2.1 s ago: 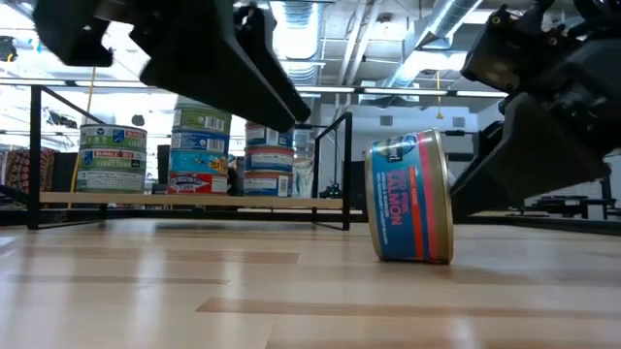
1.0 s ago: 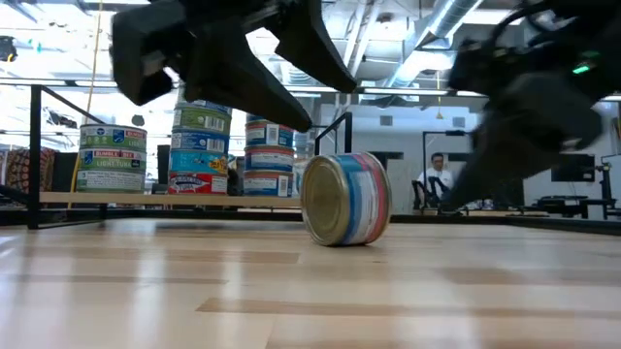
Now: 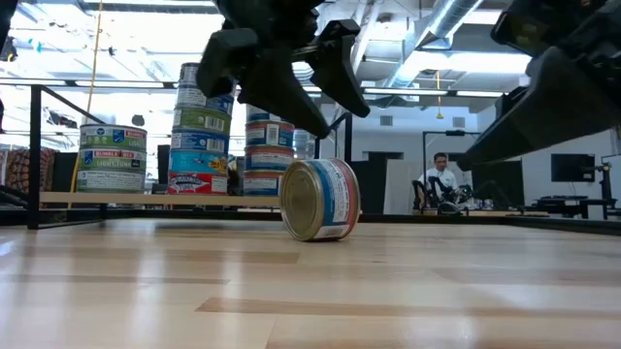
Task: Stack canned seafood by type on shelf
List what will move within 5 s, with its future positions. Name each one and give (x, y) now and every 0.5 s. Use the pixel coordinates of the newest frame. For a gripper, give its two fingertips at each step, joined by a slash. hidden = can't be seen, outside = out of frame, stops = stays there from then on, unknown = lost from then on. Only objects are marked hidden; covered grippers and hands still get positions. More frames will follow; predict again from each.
blue and pink salmon can: (320, 200) (322, 200) (323, 200) (324, 200) (323, 200) (323, 200) (315, 199) (308, 123) (297, 58) (282, 58) (271, 66)
robot's left gripper: (364, 113)/(331, 132) (370, 121)/(336, 145) (364, 119)/(331, 143) (359, 158)/(317, 174) (352, 164)/(302, 185) (341, 171)/(283, 190) (329, 177)/(295, 187) (314, 130)/(290, 141) (294, 26)/(284, 38) (282, 39)/(276, 50) (265, 57)/(268, 66)
robot's right gripper: (464, 158)/(455, 164) (471, 163)/(459, 168) (464, 164)/(455, 168) (477, 168)/(465, 171) (476, 166)/(464, 170) (472, 164)/(462, 169) stops

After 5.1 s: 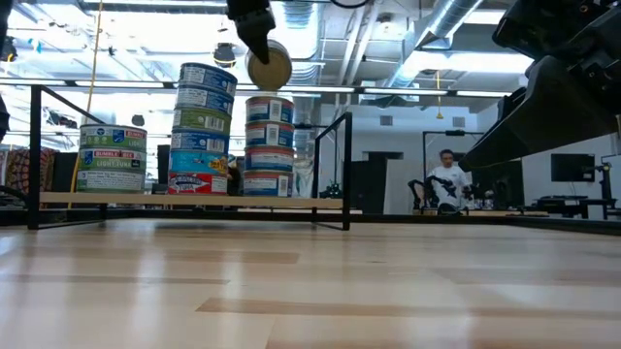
blue and pink salmon can: (269, 66) (270, 73) (271, 80) (271, 81) (270, 85) stops
salmon can with torn label: hidden hidden hidden hidden hidden hidden hidden hidden hidden (497, 233) (397, 231)
robot's left gripper: (262, 55)/(266, 65) (266, 54)/(270, 65) (267, 63)/(269, 76) (265, 72)/(267, 84) (265, 80)/(265, 92) (258, 81)/(257, 93) (280, 44)/(271, 61) (268, 66)/(242, 81) (219, 102)/(182, 111) (257, 92)/(234, 91) (256, 144)/(233, 144)
robot's right gripper: (468, 162)/(459, 166) (467, 162)/(459, 166) (462, 165)/(454, 166) (458, 167)/(450, 166) (458, 167)/(450, 166) (457, 166)/(450, 165) (474, 129)/(463, 138) outside/(609, 140) outside outside/(558, 185) (414, 107)/(393, 125)

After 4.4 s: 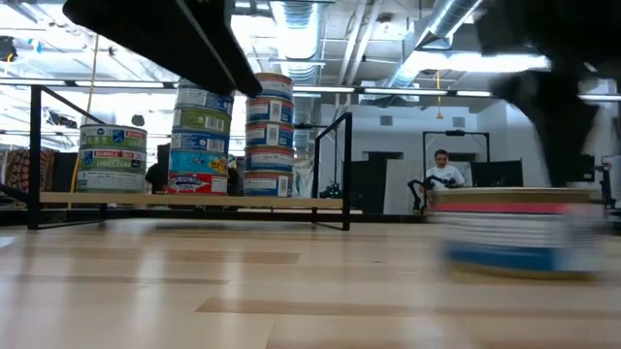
salmon can with torn label: (517, 234) (417, 231) (359, 230) (366, 230) (373, 231) (372, 232) (371, 232) (371, 232) (376, 232) (403, 202) (385, 199)
robot's left gripper: (256, 88)/(235, 89) (259, 134)/(234, 133) (279, 138)/(271, 124) (296, 129)/(291, 116) (294, 131)/(288, 119) (293, 133)/(278, 116) (295, 131)/(284, 118) (295, 131)/(284, 118) (292, 134)/(279, 120) (289, 137)/(273, 115) (289, 136)/(275, 105)
robot's right gripper: outside (443, 100)/(416, 118) (403, 176)/(389, 182) (417, 201)/(406, 204) (438, 219)/(425, 218) (433, 199)/(421, 200) (428, 118)/(406, 139) (422, 133)/(413, 141) (428, 189)/(418, 193) (469, 215)/(456, 214) (502, 242)/(487, 240)

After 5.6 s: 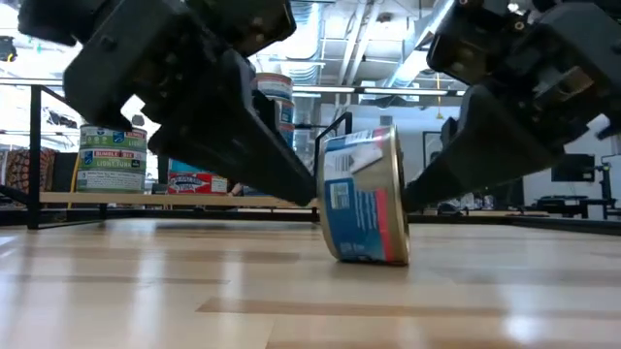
salmon can with torn label: (364, 196) (325, 195) (296, 196) (293, 197) (300, 197) (297, 196) (296, 195) (287, 194) (286, 194) (295, 195) (299, 196)
robot's left gripper: (323, 183)/(320, 184) (286, 179)/(285, 178) (240, 199)/(222, 212) (213, 168)/(174, 189) (229, 176)/(219, 190) (237, 174)/(227, 167) (233, 168)/(219, 164) (232, 157)/(222, 166) (249, 172)/(243, 181) (261, 165)/(254, 167) (260, 152)/(255, 152)
robot's right gripper: (405, 199)/(402, 201) (375, 184)/(376, 187) (337, 208)/(342, 206) (405, 175)/(404, 180) (298, 145)/(340, 154) (281, 159)/(330, 159) (285, 145)/(338, 153) (320, 140)/(362, 138) (365, 203)/(387, 168) (306, 204)/(322, 166) (369, 85)/(386, 87)

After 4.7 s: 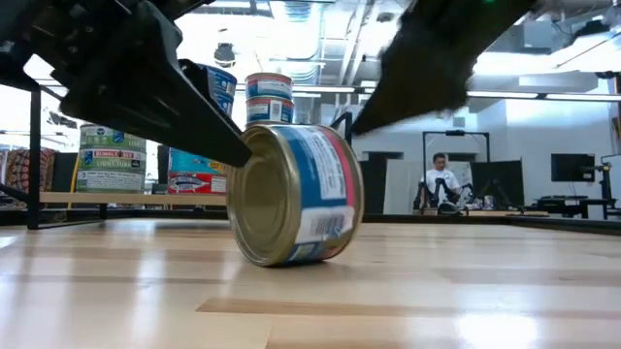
salmon can with torn label: (296, 196) (302, 196) (299, 195) (307, 195) (325, 194) (340, 153) (334, 54) (294, 24) (285, 37) (276, 52) (272, 59)
robot's left gripper: (258, 159)/(248, 159) (260, 152)/(254, 151) (240, 158)/(213, 152) (228, 166)/(190, 144) (213, 142)/(125, 96) (210, 118)/(96, 74) (225, 49)/outside outside outside outside outside
robot's right gripper: (346, 158)/(359, 129) (361, 70)/(380, 91) (319, 132)/(355, 144) (295, 146)/(342, 155) (316, 197)/(336, 182) (365, 179)/(364, 165) (328, 59)/(329, 44) (286, 15)/outside (277, 35)/(278, 12) (260, 58)/(264, 41) (262, 70)/(265, 54)

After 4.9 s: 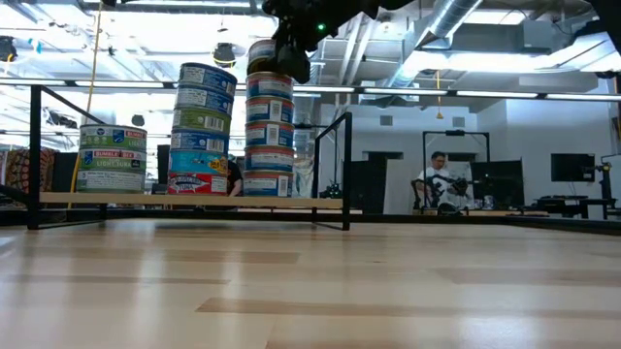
robot's right gripper: (262, 69)/(266, 53) (261, 72)/(265, 53) (265, 67)/(269, 48) (269, 69)/(272, 51) (271, 64)/(273, 48) (272, 67)/(275, 51) (276, 64)/(278, 49) (276, 46)/(279, 33) (336, 30)/(338, 37) (406, 38)/(403, 55) (438, 57)/(432, 77)

